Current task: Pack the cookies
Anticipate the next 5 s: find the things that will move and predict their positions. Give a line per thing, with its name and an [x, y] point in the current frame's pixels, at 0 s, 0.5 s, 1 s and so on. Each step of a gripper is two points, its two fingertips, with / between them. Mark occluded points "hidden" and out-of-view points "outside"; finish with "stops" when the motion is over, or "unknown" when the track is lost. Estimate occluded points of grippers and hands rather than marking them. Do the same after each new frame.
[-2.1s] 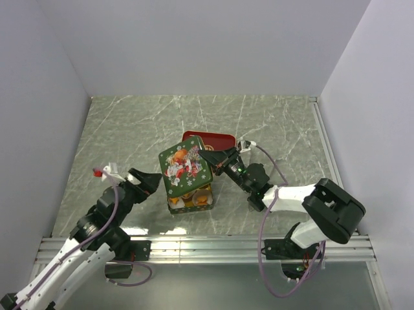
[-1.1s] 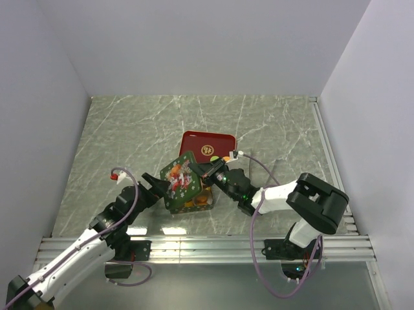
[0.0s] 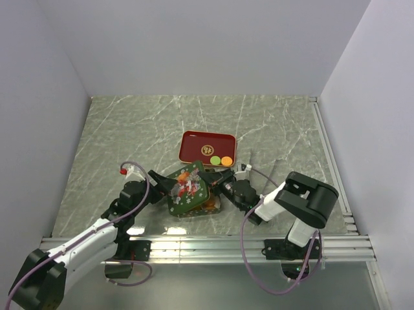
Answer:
green Christmas tin lid: [188, 189] [197, 182] [211, 164] [241, 153] [246, 165] [246, 166] [240, 162] [232, 154] [229, 157] stops
green tin filled with cookies: [197, 193] [204, 195] [207, 196] [207, 196] [206, 196] [202, 193] [193, 186] [182, 180] [177, 183] [179, 183] [182, 173]
robot's left gripper: [165, 188]/[176, 180] [165, 194]/[176, 185] [160, 181]/[174, 174] [168, 183]/[179, 181] [180, 181]/[190, 181] [183, 176]/[185, 176] [169, 170]/[169, 170] [154, 170]/[155, 170] [151, 171]/[151, 171] [157, 171]/[157, 171] [159, 162]/[159, 162]
robot's right gripper: [199, 173]/[199, 173] [202, 177]/[202, 177] [225, 153]/[225, 153] [258, 137]/[258, 137] [259, 152]/[259, 152] [258, 153]/[258, 153] [252, 148]/[252, 148] [243, 138]/[243, 138] [241, 140]/[241, 140] [243, 142]/[243, 142] [243, 143]/[243, 143]

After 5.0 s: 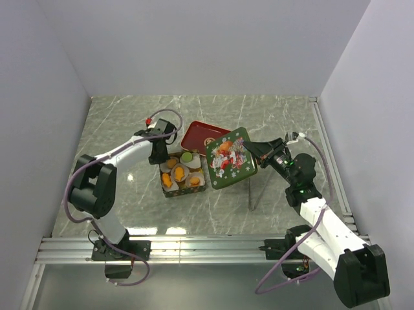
green Christmas tin lid: [231, 158] [223, 156] [202, 160] [190, 157] [184, 162] [183, 167] [184, 166] [185, 167] [185, 166] [184, 168] [181, 170]
robot's left gripper: [159, 163]/[159, 163] [157, 166]/[164, 163] [138, 157]/[159, 147] [155, 174]/[169, 165] [159, 176]/[169, 168] stops
robot's right gripper: [243, 143]/[243, 143] [235, 140]/[235, 140] [211, 140]/[211, 140] [202, 141]/[202, 141] [196, 145]/[196, 145] [194, 150]/[194, 151] [192, 141]/[194, 155] [189, 149]/[201, 161] [194, 163]/[206, 172] [191, 163]/[205, 172] [186, 159]/[201, 167]

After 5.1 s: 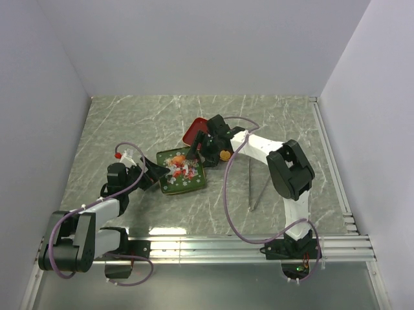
green Christmas tin lid: [181, 170] [180, 171] [180, 169] [179, 168] [179, 167] [179, 167] [178, 163] [175, 158] [174, 156] [173, 154] [173, 153]
green tin filled with cookies: [181, 170] [180, 170] [180, 170] [179, 169] [179, 169] [179, 169] [178, 165] [175, 161] [174, 159] [173, 156] [173, 156]
robot's left gripper: [159, 178]/[169, 170] [157, 176]/[167, 167] [157, 170]/[166, 162] [155, 167]/[165, 158] [155, 164]/[165, 155] [155, 161]/[165, 152] [153, 162]/[166, 152] [150, 159]/[163, 150] [152, 145]/[154, 144] [157, 137]/[157, 137] [158, 138]/[158, 138]
robot's right gripper: [186, 158]/[200, 167] [184, 158]/[199, 166] [191, 153]/[206, 162] [207, 144]/[222, 149] [198, 198]/[200, 197] [186, 195]/[186, 195] [182, 184]/[182, 184] [179, 179]/[179, 179] [180, 178]/[180, 178] stops

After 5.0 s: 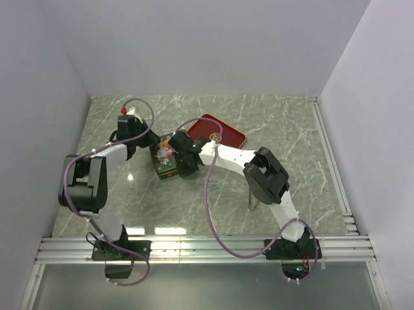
robot's left gripper: [158, 138]/[158, 138] [157, 133]/[157, 133] [151, 120]/[151, 120] [139, 125]/[141, 124] [123, 136]/[138, 129] [111, 142]/[132, 132] [108, 163]/[128, 153] [106, 164]/[127, 155] [109, 152]/[130, 144] [116, 148]/[136, 143] [117, 149]/[138, 145]
robot's right gripper: [183, 176]/[183, 176] [183, 177]/[183, 177] [187, 178]/[187, 178] [195, 174]/[195, 174] [213, 169]/[214, 169] [218, 173]/[235, 169] [223, 171]/[241, 167] [213, 160]/[233, 154] [212, 154]/[233, 146] [224, 151]/[244, 145] [225, 151]/[246, 146]

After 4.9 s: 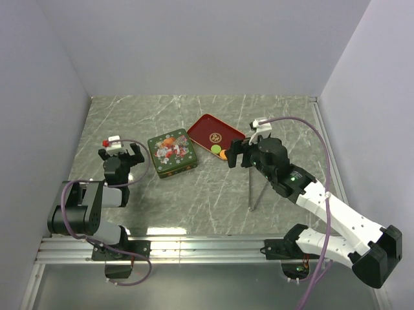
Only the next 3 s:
robot's right gripper: [226, 151]/[247, 146] [238, 139]/[259, 138] [268, 148]/[289, 153] [276, 147]/[296, 152] [273, 146]/[293, 149] stops

